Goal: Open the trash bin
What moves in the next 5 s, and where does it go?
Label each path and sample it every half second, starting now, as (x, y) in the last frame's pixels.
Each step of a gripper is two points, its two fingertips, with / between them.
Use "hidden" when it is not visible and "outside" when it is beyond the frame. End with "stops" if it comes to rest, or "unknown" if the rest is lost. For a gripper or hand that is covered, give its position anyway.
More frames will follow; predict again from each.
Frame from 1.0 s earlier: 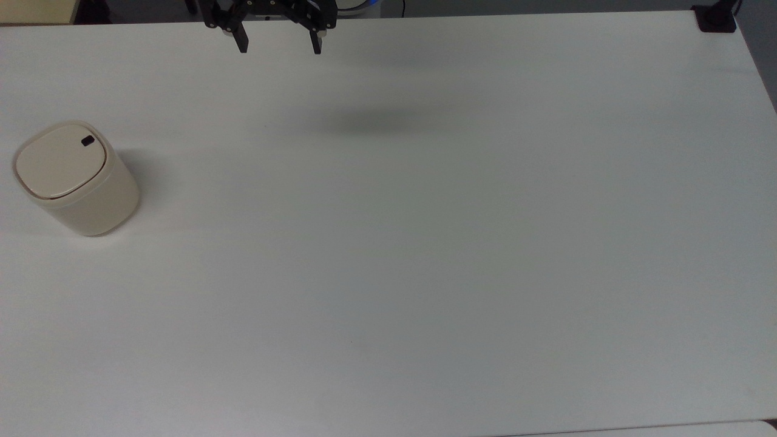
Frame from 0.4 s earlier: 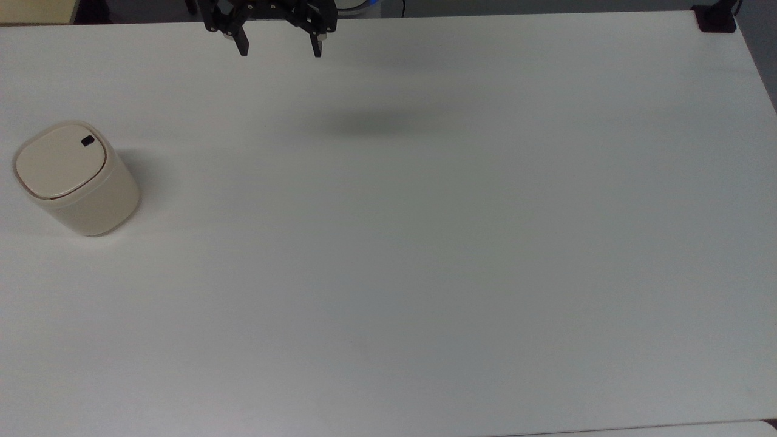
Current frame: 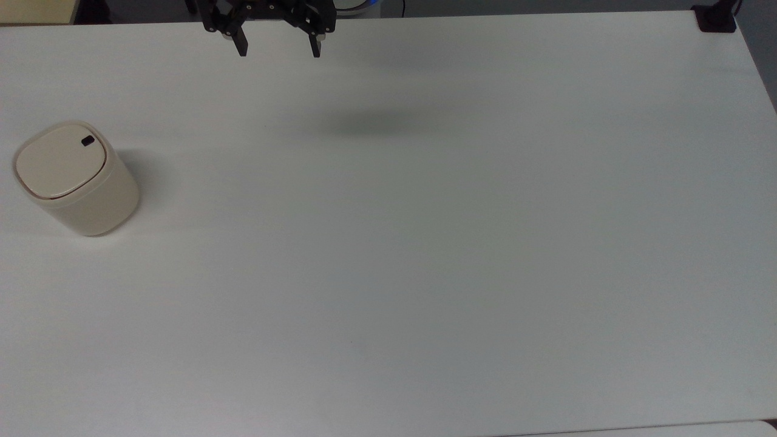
gripper: (248, 52)/(315, 52) (253, 55)/(308, 55) (264, 59)/(277, 59) (208, 59)/(216, 60) (115, 99)/(123, 101) (63, 127)/(70, 130) (68, 146)/(74, 149) (71, 154)/(76, 157) (58, 133)/(66, 137) (138, 39)/(173, 47) (232, 39)/(300, 42)

